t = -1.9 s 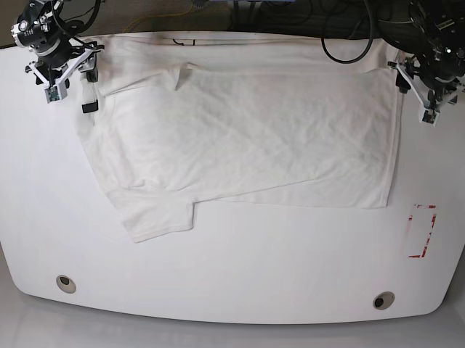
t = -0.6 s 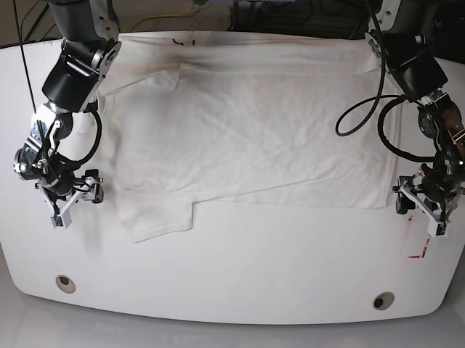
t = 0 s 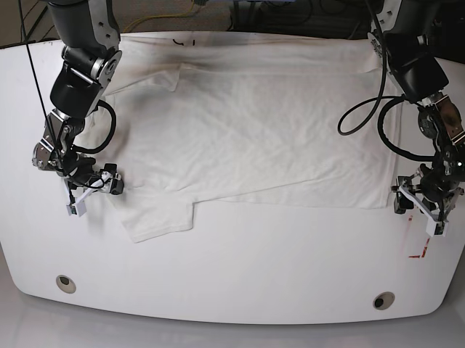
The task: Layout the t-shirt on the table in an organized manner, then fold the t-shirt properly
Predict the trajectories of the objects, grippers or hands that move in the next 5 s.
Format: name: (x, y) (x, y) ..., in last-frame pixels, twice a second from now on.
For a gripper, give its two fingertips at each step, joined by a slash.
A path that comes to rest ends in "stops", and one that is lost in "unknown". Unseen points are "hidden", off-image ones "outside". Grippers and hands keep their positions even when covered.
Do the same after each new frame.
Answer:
white printed t-shirt: (238, 123) (238, 123) (238, 123) (238, 123) (238, 123) (238, 123) (238, 124) (237, 126) (240, 133) (242, 129) (243, 116)
robot's left gripper: (422, 215)/(400, 215) (424, 214)/(402, 214) (416, 204)/(397, 207) (396, 202)/(372, 205) (391, 202)/(367, 205) (375, 206)/(353, 207) (367, 205)/(363, 205) (372, 213)/(370, 213) (381, 225)/(379, 225) (385, 221)/(384, 221) (388, 201)/(387, 200)
robot's right gripper: (120, 193)/(101, 190) (128, 195)/(115, 193) (126, 193)/(123, 193) (126, 193)/(123, 193) (126, 193)/(123, 193) (126, 193)/(123, 193) (125, 193)/(123, 193) (121, 206)/(120, 206) (109, 210)/(108, 210) (98, 193)/(97, 194) (82, 163)/(80, 164)

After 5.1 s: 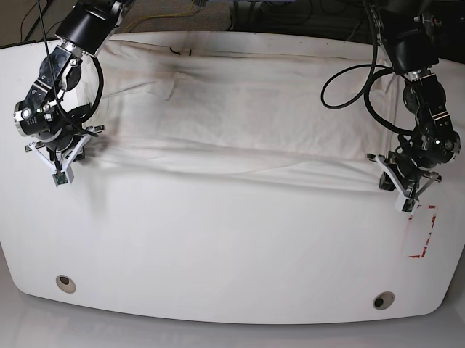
white printed t-shirt: (243, 114) (241, 101) (240, 97) stops
robot's left gripper: (387, 194)/(385, 194) (397, 167)/(395, 166) (401, 148)/(393, 146) (409, 149)/(388, 141) (419, 162)/(397, 153) (419, 166)/(397, 157) (419, 166)/(397, 156) (419, 166)/(397, 156) (419, 165)/(397, 156) (413, 157)/(392, 149) (410, 157)/(389, 149)
robot's right gripper: (79, 159)/(78, 160) (83, 138)/(82, 138) (91, 125)/(82, 126) (100, 121)/(63, 128) (129, 145)/(94, 150) (142, 152)/(111, 153) (140, 152)/(126, 153) (142, 153)/(141, 153) (141, 150)/(141, 150) (152, 113)/(151, 113) (158, 86)/(145, 95)

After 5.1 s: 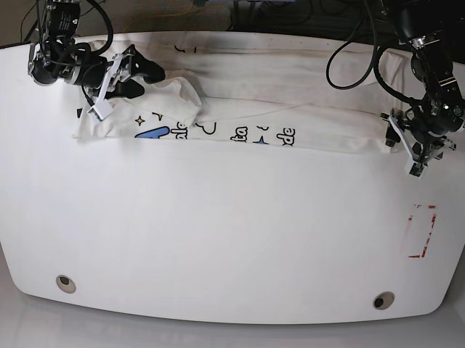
robot's left gripper: (410, 157)/(389, 149) (413, 165)/(390, 155) (408, 149)/(385, 141) (415, 147)/(394, 142) (414, 136)/(392, 131) (407, 97)/(387, 92) (401, 89)/(380, 82) (402, 83)/(381, 75) (397, 78)/(377, 71) (390, 77)/(382, 75) (390, 78)/(383, 75)
robot's right gripper: (161, 80)/(143, 93) (159, 76)/(136, 96) (145, 87)/(139, 91) (152, 86)/(144, 89) (153, 92)/(146, 95) stops

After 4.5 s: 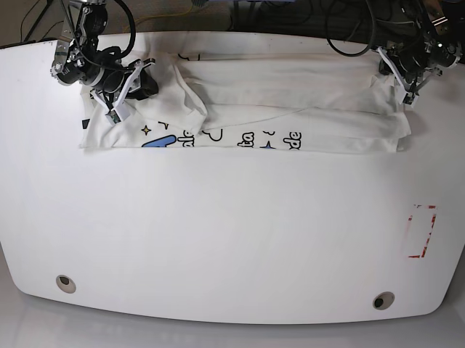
robot's left gripper: (390, 77)/(382, 75) (390, 78)/(383, 75) (395, 80)/(381, 75) (396, 81)/(381, 76) (390, 80)/(385, 78) (392, 81)/(384, 78) (393, 81)/(384, 78) (393, 84)/(387, 82) (393, 90)/(391, 89) (398, 107)/(395, 106) (407, 121)/(405, 120)

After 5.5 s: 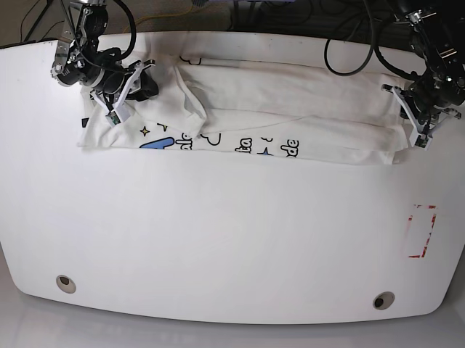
white printed t-shirt: (243, 108) (243, 108) (244, 108) (244, 108) (244, 108) (246, 108) (248, 105) (251, 97) stops
robot's left gripper: (408, 121)/(403, 120) (433, 136)/(411, 131) (426, 149)/(404, 146) (414, 142)/(394, 140) (400, 143)/(388, 142) (394, 144)/(392, 144) (406, 138)/(405, 138) (418, 114)/(417, 114) (420, 107)/(412, 104) (423, 105)/(401, 97) (418, 119)/(396, 111)

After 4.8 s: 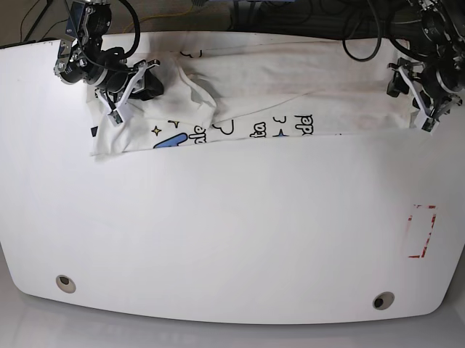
robot's left gripper: (411, 110)/(389, 100) (430, 110)/(409, 105) (424, 105)/(411, 103) (441, 102)/(417, 98) (416, 100)/(394, 97) (407, 106)/(391, 104) (400, 120)/(388, 118) (411, 130)/(393, 128) (419, 143)/(396, 139) (430, 117)/(411, 118) (423, 109)/(406, 112)

